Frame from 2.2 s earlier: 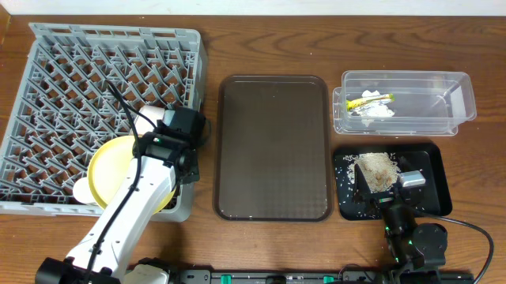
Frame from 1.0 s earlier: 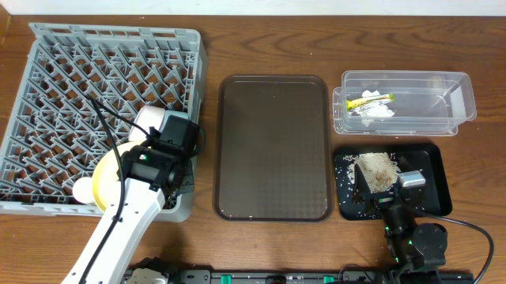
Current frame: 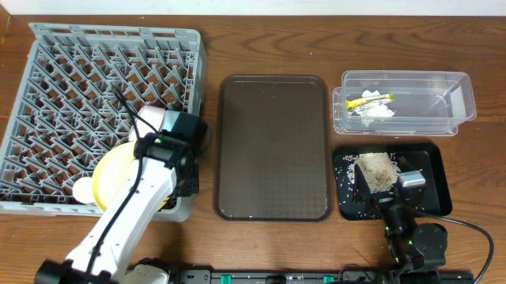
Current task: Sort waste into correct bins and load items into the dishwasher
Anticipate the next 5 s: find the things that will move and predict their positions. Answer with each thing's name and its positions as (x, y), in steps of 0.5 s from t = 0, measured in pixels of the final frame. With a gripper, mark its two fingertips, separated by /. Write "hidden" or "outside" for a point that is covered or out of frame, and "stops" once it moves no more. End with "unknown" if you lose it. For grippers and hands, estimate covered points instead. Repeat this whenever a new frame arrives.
left gripper: (164, 190)/(172, 193) (163, 184)/(172, 187) (164, 179)/(176, 183) (164, 186)/(174, 189) (163, 189)/(171, 192) (163, 185)/(173, 188) (163, 178)/(178, 182) (144, 176)/(149, 188) (119, 179)/(108, 201) (118, 189)/(112, 209) (118, 194)/(118, 207)

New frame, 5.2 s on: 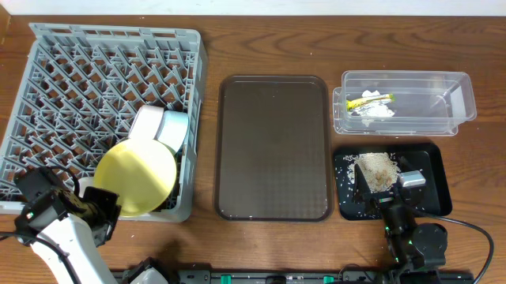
yellow plate: (135, 177) (96, 151) (65, 133) (60, 122) (65, 114) (68, 110) (69, 109) (70, 108) (79, 107) (85, 106) (85, 106)
left gripper: (118, 196)/(120, 207) (89, 175)/(87, 182) (68, 162)/(64, 167) (62, 151)/(58, 155) (62, 140)/(58, 143) (65, 135)/(62, 138) (71, 133)/(68, 137) (76, 131)/(74, 135) (77, 131)/(75, 135) (80, 133)/(77, 137) (85, 135)/(81, 139)

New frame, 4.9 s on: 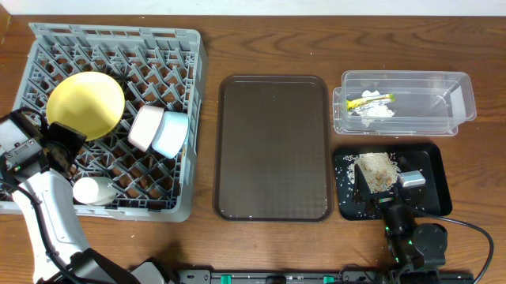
yellow plate: (85, 106) (85, 103) (84, 100) (64, 105) (56, 109) (64, 112) (72, 114) (71, 114) (69, 114) (78, 111) (60, 100)
left gripper: (85, 136)/(81, 140) (85, 131)/(84, 137) (82, 127)/(84, 135) (68, 132)/(67, 137) (66, 134)/(63, 138) (67, 132)/(64, 137) (77, 135)/(74, 139) (77, 135)/(75, 140) (75, 133)/(73, 140) (73, 133)/(73, 139) (60, 134)/(58, 138)

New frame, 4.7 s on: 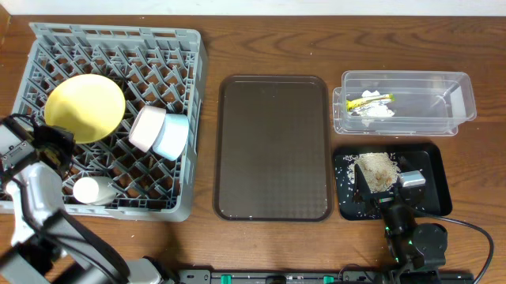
yellow plate: (85, 109) (44, 95) (58, 101) (77, 114) (83, 121) (80, 121) (82, 117) (69, 111) (48, 110) (56, 116) (69, 115)
left gripper: (73, 133)/(73, 139) (52, 135)/(48, 138) (63, 131)/(59, 135) (75, 137)/(73, 141) (80, 143)/(77, 148) (79, 141)/(76, 148) (74, 137)/(72, 144) (62, 136)/(60, 141) (51, 137)/(48, 141) (59, 137)/(55, 142) (79, 133)/(72, 140)

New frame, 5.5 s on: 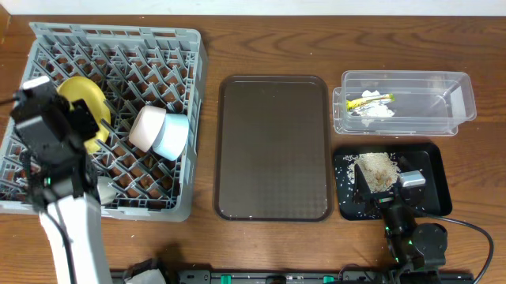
left gripper: (98, 129)/(89, 137) (105, 131)/(121, 128) (114, 134)/(155, 119) (125, 146)/(170, 133) (134, 157)/(179, 153) (135, 160)/(180, 158) stops

